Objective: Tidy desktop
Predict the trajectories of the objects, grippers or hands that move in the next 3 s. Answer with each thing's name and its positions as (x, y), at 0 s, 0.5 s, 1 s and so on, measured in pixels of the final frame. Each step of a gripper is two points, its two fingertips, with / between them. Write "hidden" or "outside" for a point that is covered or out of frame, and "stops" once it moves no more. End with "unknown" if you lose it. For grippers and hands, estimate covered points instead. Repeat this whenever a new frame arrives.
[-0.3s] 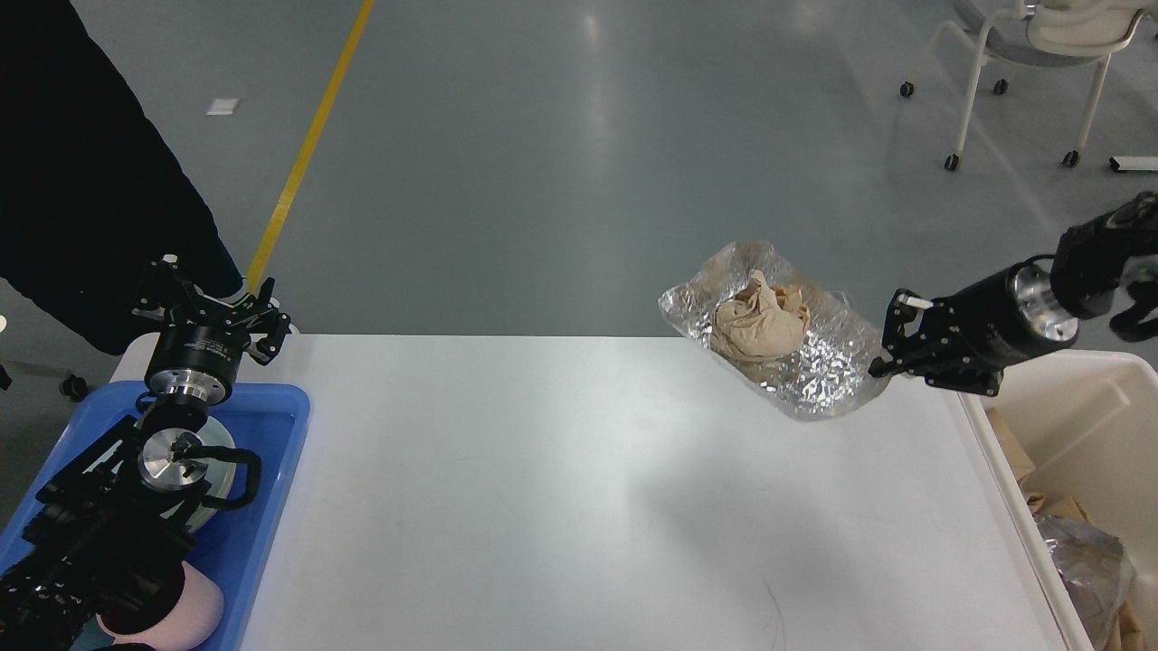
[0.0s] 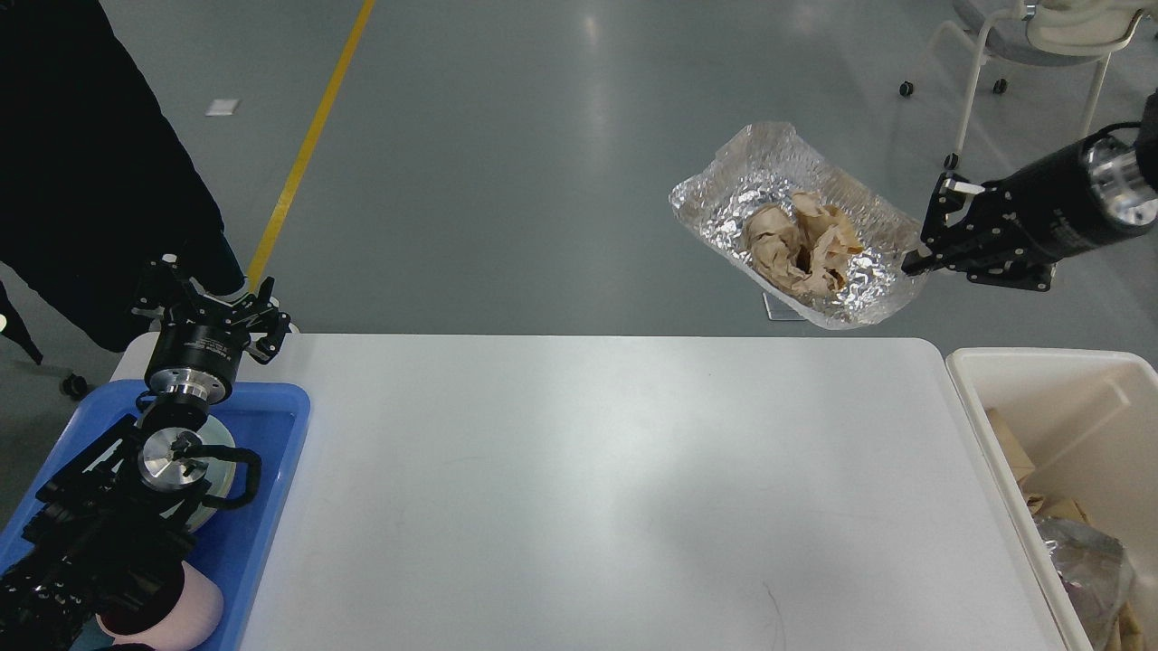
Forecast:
aluminum foil tray: (796, 226) (929, 302) (1062, 379) (1132, 462) (1120, 544) (1111, 604) (1111, 604)
crumpled brown paper: (802, 246) (927, 319) (1053, 391) (1124, 454) hidden hidden hidden
robot's right gripper: (897, 270)/(897, 270) (972, 265)/(972, 265) (1146, 402)/(1146, 402) outside outside (950, 231)/(1003, 286) (854, 151)/(848, 225)

